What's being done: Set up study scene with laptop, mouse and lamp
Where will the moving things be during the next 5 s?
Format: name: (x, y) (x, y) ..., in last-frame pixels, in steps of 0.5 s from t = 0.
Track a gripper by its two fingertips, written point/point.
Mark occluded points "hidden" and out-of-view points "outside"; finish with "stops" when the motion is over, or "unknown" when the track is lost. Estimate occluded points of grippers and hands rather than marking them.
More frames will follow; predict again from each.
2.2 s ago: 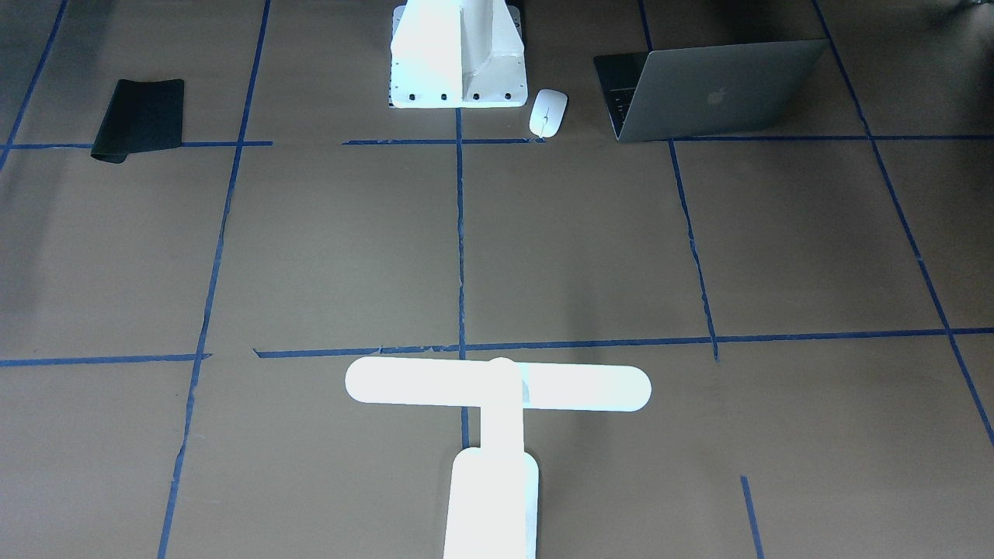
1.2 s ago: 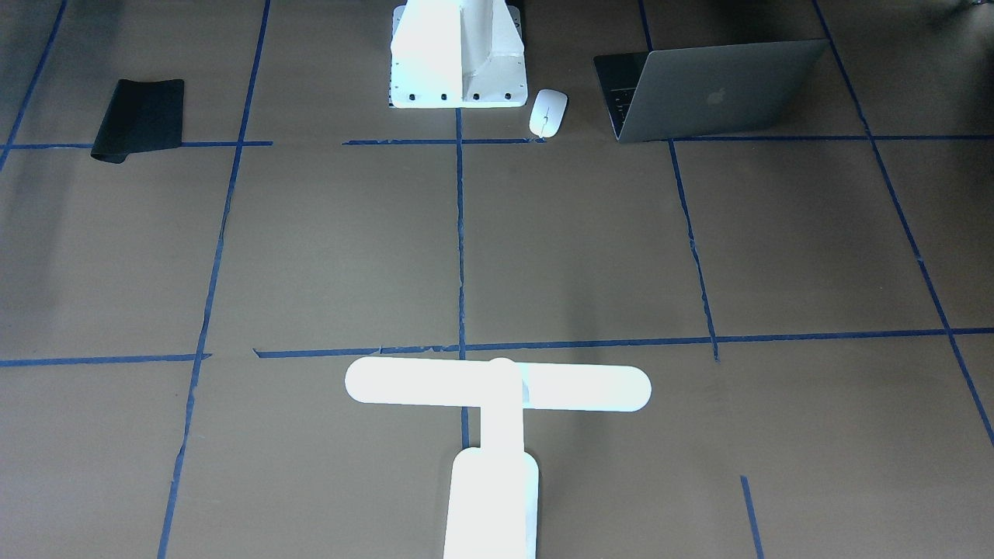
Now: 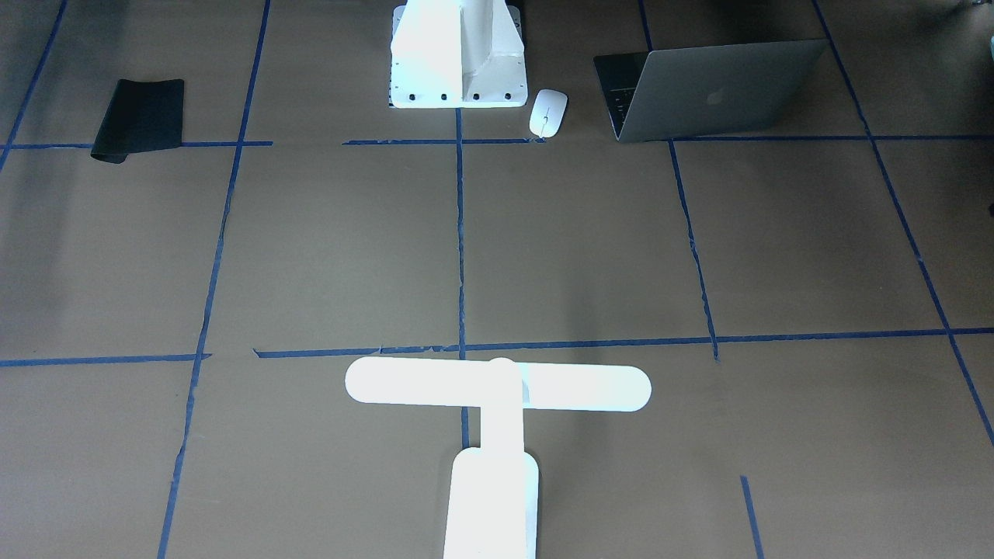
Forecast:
grey open laptop: (705, 92) (705, 92) (705, 92) (705, 92) (705, 92) (706, 93) (710, 96) (713, 100) (713, 109) (690, 148) (657, 200)
robot's left gripper: outside/(991, 214) (945, 215)/(883, 177) (829, 136)/(785, 92) (759, 87)/(731, 39) (742, 73)/(720, 25) (738, 73)/(719, 30) (733, 73)/(719, 43) (752, 75)/(751, 73) (753, 79)/(752, 77) (749, 109)/(749, 107) (704, 169)/(703, 167)

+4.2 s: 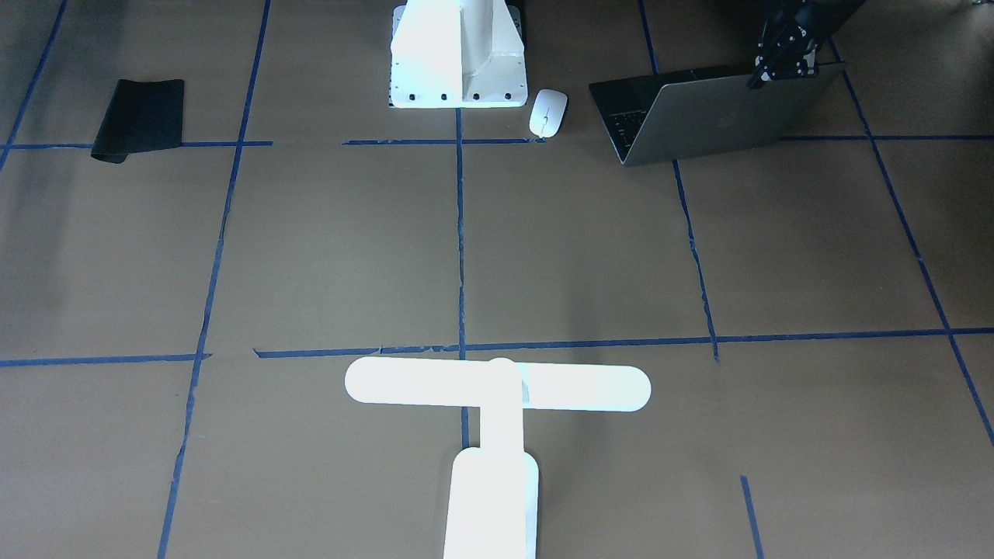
grey open laptop: (713, 113) (679, 165) (645, 217) (611, 260) (574, 285) (537, 311) stops
robot's left gripper: (752, 86)/(751, 84) (742, 121)/(741, 118) (682, 198)/(681, 196) (618, 265)/(617, 262) (564, 320)/(563, 317) (558, 340)/(556, 330) (590, 342)/(573, 291) (702, 300)/(667, 241) (811, 243)/(754, 207) (906, 209)/(846, 188) (921, 205)/(861, 191)
robot's right gripper: outside outside outside outside outside outside outside outside outside (2, 222)/outside (40, 133)/outside

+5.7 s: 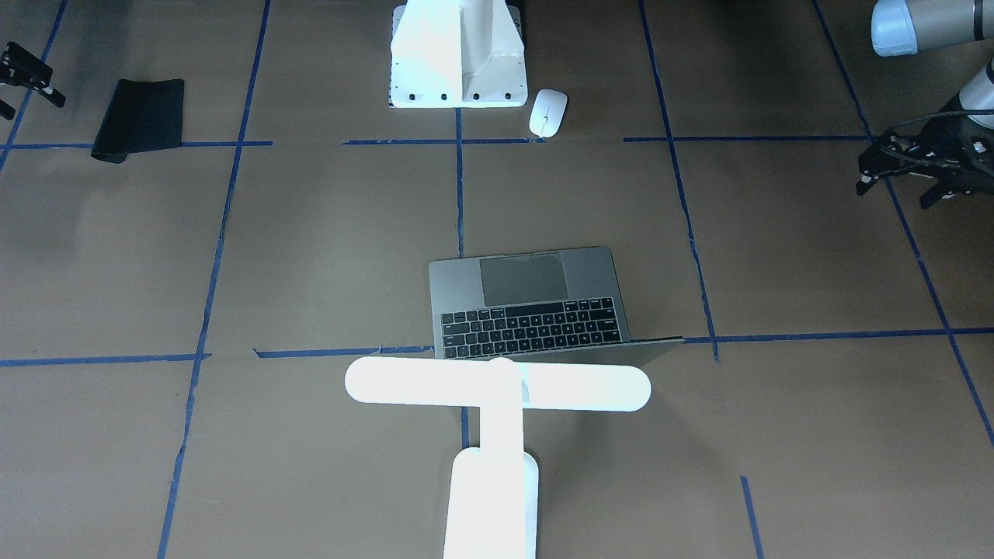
black mouse pad: (141, 118) (141, 118) (141, 118) (148, 120) (169, 126) (189, 132) (226, 186) (283, 245) (351, 307) (347, 324) (343, 340)
robot's right gripper: (63, 104)/(18, 116) (93, 119)/(47, 127) (128, 130)/(87, 136) (127, 132)/(104, 136) (123, 133)/(122, 134) (158, 147)/(158, 147) (191, 197)/(191, 198) (242, 262)/(242, 262) (312, 322)/(311, 322) (310, 351)/(309, 351) (312, 352)/(290, 351)

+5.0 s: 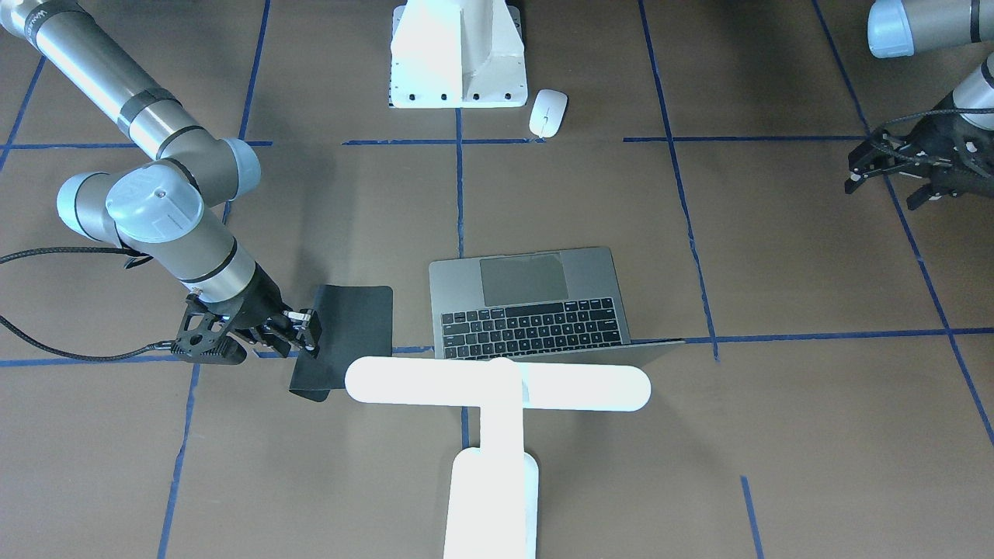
robot's left gripper: (906, 205)/(848, 190) (847, 207)/(790, 189) (744, 183)/(689, 165) (657, 152)/(607, 137) (603, 116)/(558, 103) (577, 102)/(533, 90) (570, 106)/(526, 95) (569, 109)/(527, 98) (571, 111)/(529, 100) (564, 112)/(535, 105) (562, 112)/(532, 105)
robot's right gripper: (312, 352)/(290, 351) (257, 356)/(201, 357) (137, 339)/(67, 352) outside outside outside stops

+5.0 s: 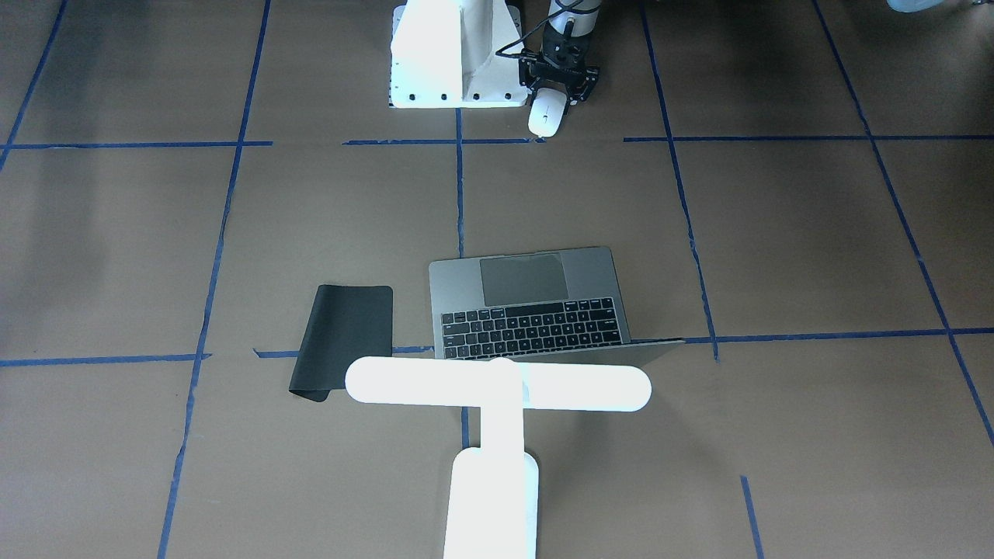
white computer mouse: (547, 112) (504, 142) (462, 171) (410, 216) (340, 289) (333, 313) (329, 329) stops
robot's left gripper: (562, 112)/(532, 105) (547, 128)/(516, 119) (496, 154)/(462, 145) (428, 214)/(391, 208) (365, 280)/(327, 275) (355, 314)/(318, 311) (347, 307)/(289, 300) (338, 294)/(277, 285) (408, 263)/(350, 252) (561, 219)/(505, 203) (748, 220)/(687, 200)

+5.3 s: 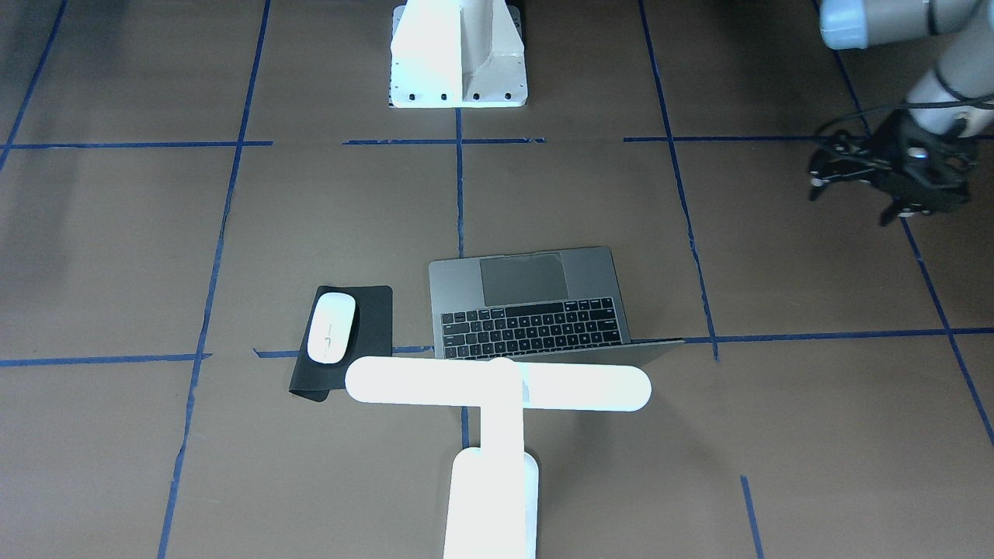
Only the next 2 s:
robot's left gripper: (877, 221)/(813, 197) outside/(956, 194) outside outside outside

